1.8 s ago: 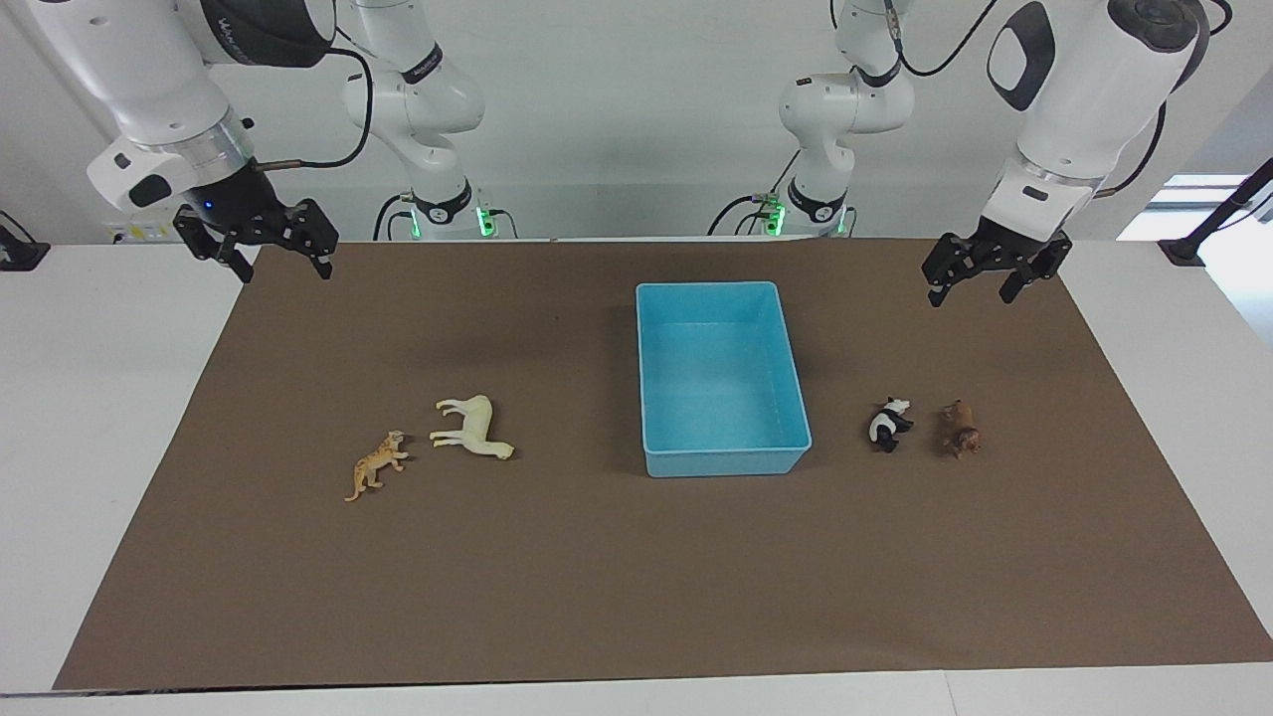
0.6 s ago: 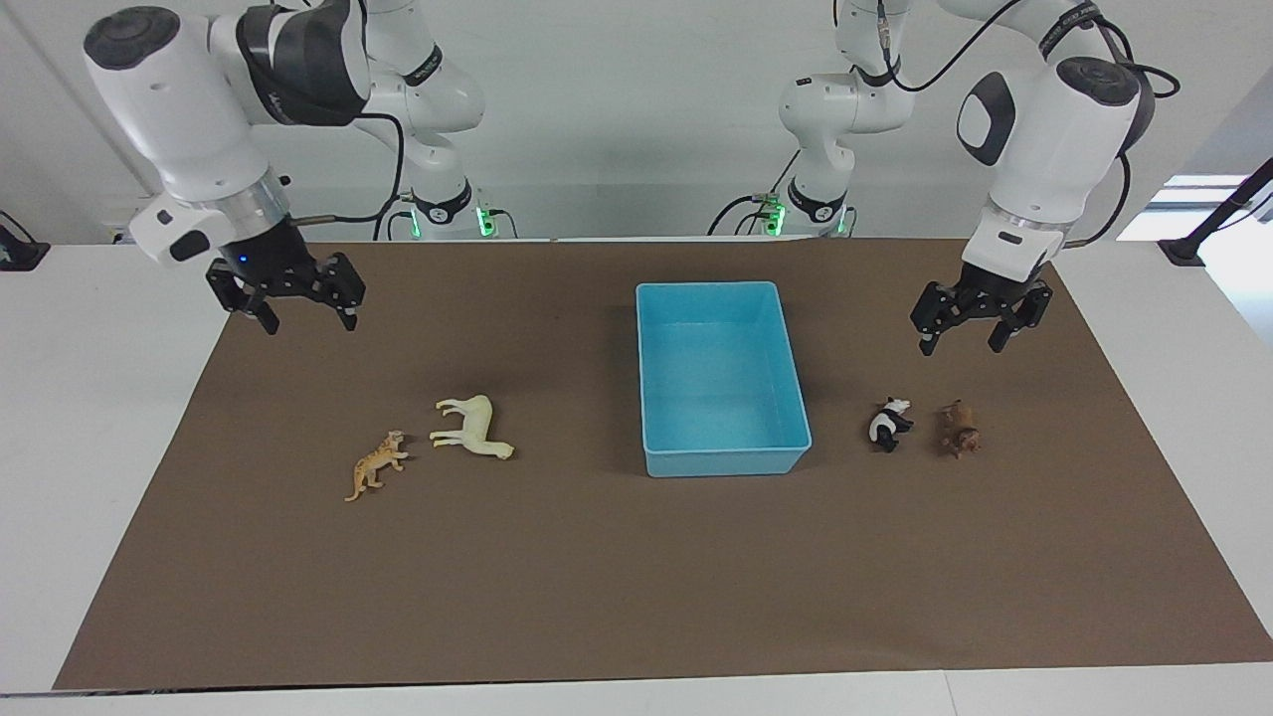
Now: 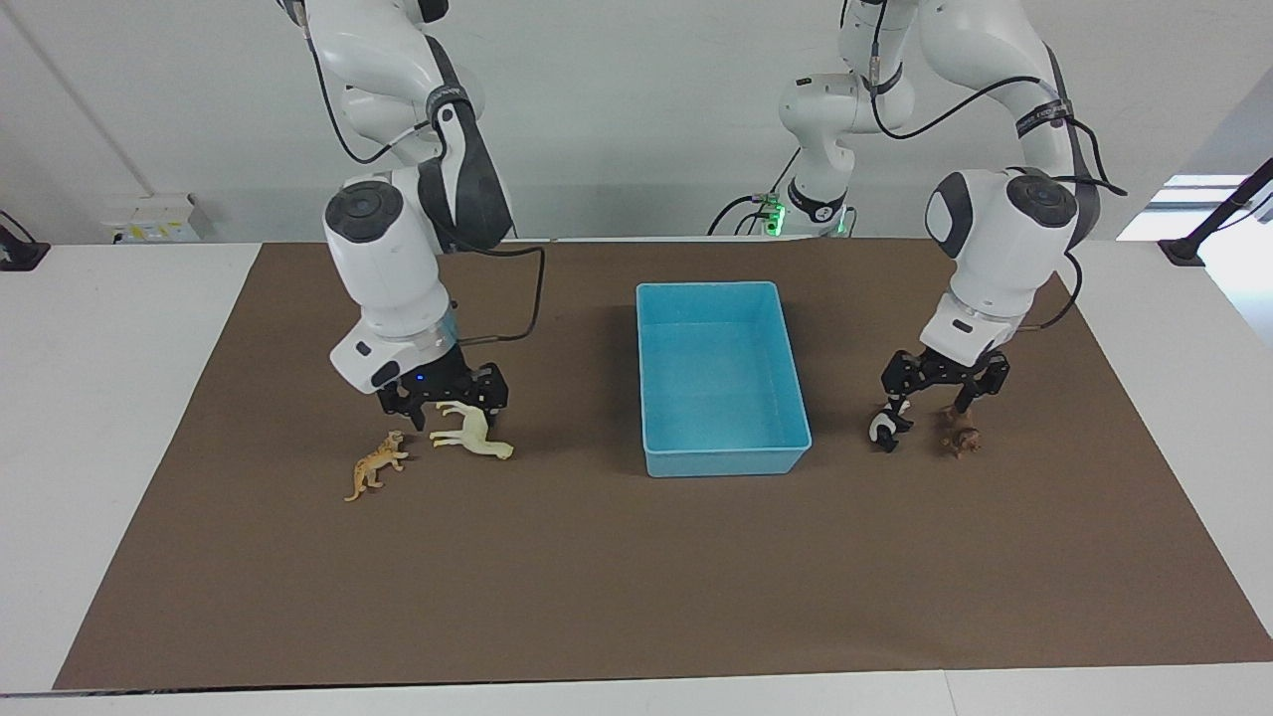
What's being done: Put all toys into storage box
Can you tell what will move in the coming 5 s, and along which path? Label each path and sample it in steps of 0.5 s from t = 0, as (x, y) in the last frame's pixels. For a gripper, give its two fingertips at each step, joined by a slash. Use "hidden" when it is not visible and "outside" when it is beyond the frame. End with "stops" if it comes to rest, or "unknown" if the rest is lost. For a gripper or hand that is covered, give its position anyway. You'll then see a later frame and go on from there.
cream toy horse: (473, 426) (473, 426) (473, 426) (473, 426) (473, 426) (473, 426) (476, 429) (456, 432) (426, 426) (512, 396) (648, 359)
brown toy lion: (961, 428) (961, 428) (961, 428) (961, 428) (962, 428) (957, 421) (890, 394) (777, 381) (728, 389) (710, 390) (710, 388)
robot's left gripper: (897, 409)/(957, 409) (965, 429)/(1029, 429) (963, 441)/(1024, 442) (940, 437)/(997, 440) (938, 436)/(976, 438) (963, 435)/(978, 434) (870, 408)/(875, 407) (739, 376)/(747, 374) (726, 372)/(777, 359) (851, 395)/(907, 384) (899, 419)/(959, 422)
robot's right gripper: (422, 426)/(487, 423) (449, 447)/(511, 430) (467, 459)/(513, 423) (474, 443)/(512, 405) (468, 450)/(505, 412) (476, 462)/(509, 424) (484, 464)/(502, 442) (468, 464)/(477, 454) (404, 459)/(419, 450) (470, 436)/(487, 433) (627, 388)/(642, 388)

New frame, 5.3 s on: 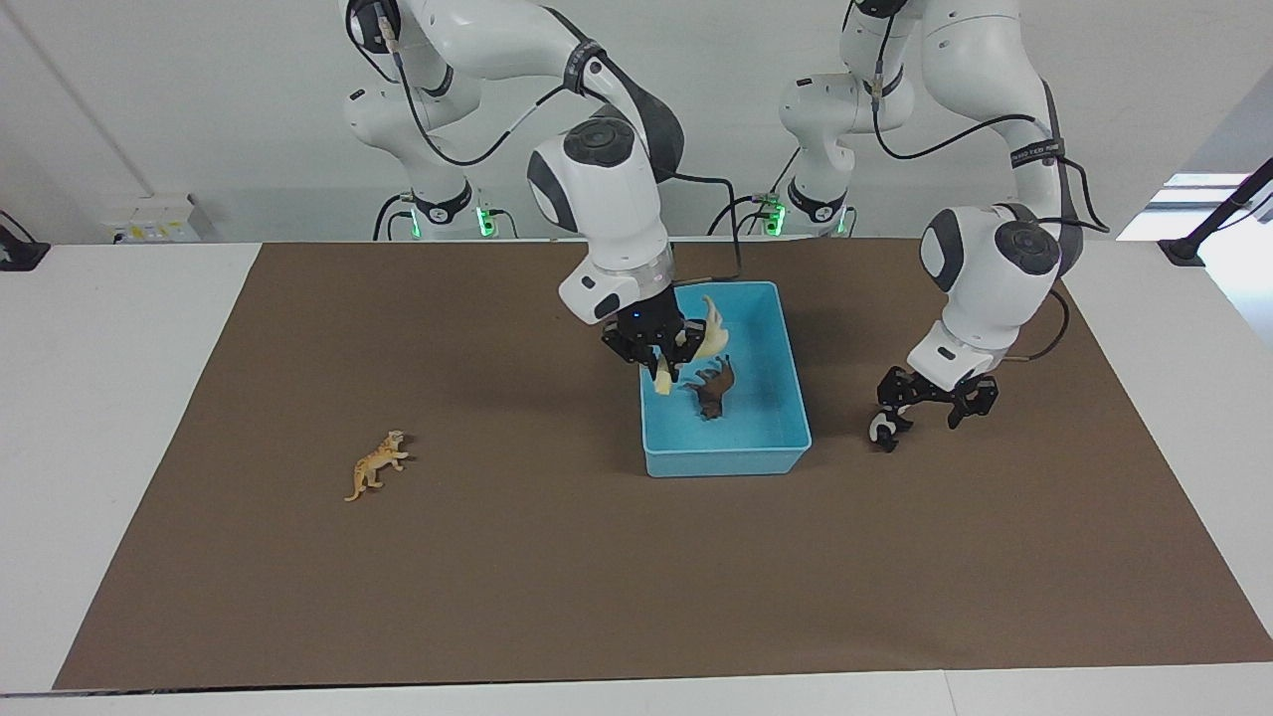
cream toy horse: (694, 346) (695, 381) (696, 411) (696, 412) (696, 412) (696, 412) (696, 412) (684, 408) stops
toy panda: (889, 424) (889, 424) (889, 424) (892, 426) (897, 431) (891, 420) (744, 375) (766, 420) stops
brown toy lion: (710, 388) (723, 381) (734, 376) stops
robot's left gripper: (886, 417)/(943, 423) (873, 409)/(927, 415) (869, 407)/(923, 413) (868, 407)/(917, 413) (883, 415)/(905, 418) (865, 397)/(888, 397) (726, 359)/(749, 357) (716, 354)/(771, 348) (825, 362)/(880, 348) (903, 316)/(962, 305) (928, 294)/(990, 287)
robot's right gripper: (671, 379)/(687, 380) (638, 381)/(686, 387) (468, 407)/(535, 407) (364, 423)/(427, 428) (349, 413)/(396, 438) (340, 419)/(374, 452) (346, 434)/(375, 469) (350, 448)/(375, 484) (360, 448)/(383, 480) (373, 458)/(384, 469) (390, 440)/(406, 449)

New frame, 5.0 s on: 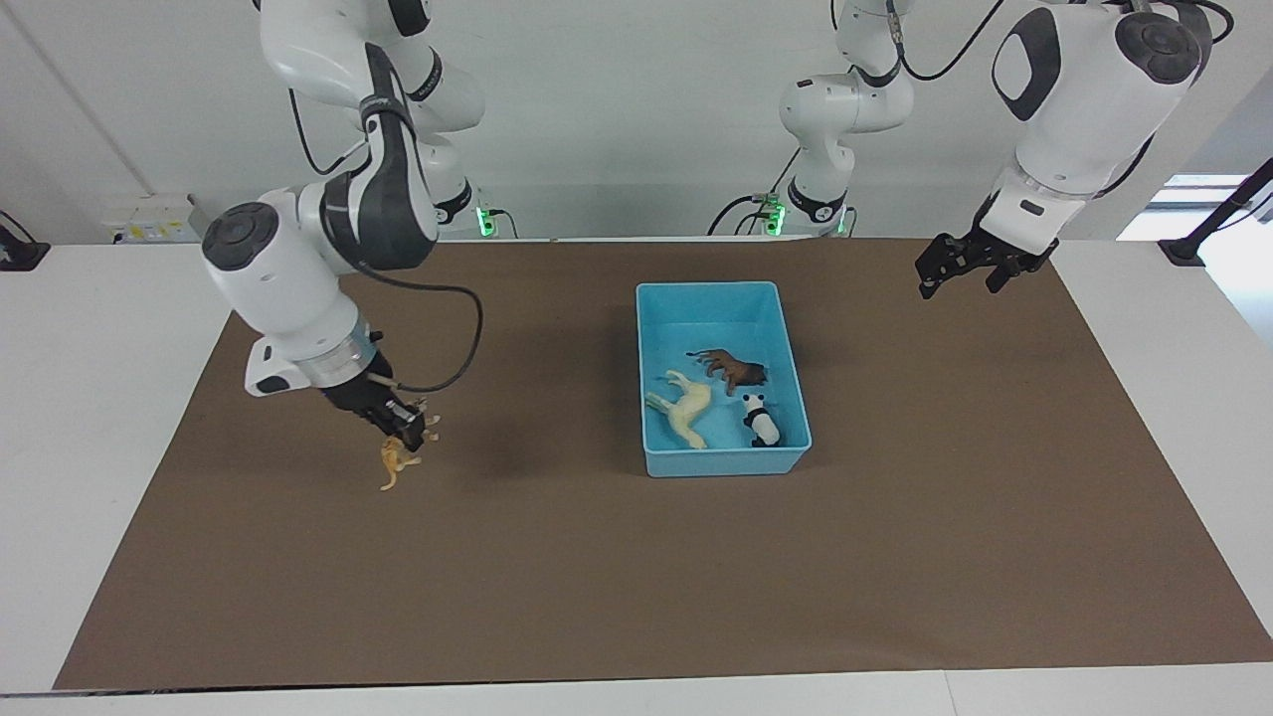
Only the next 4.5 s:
orange toy tiger: (402, 453) (578, 408) (677, 401) (722, 422) stops
robot's right gripper: (399, 437)/(416, 446) (609, 390)/(628, 397) (689, 381)/(716, 389) (652, 375)/(704, 393) (507, 357)/(568, 369) (304, 291)/(375, 290) (255, 294)/(329, 294) (258, 300)/(331, 300) (263, 283)/(335, 283) (266, 282)/(338, 282)

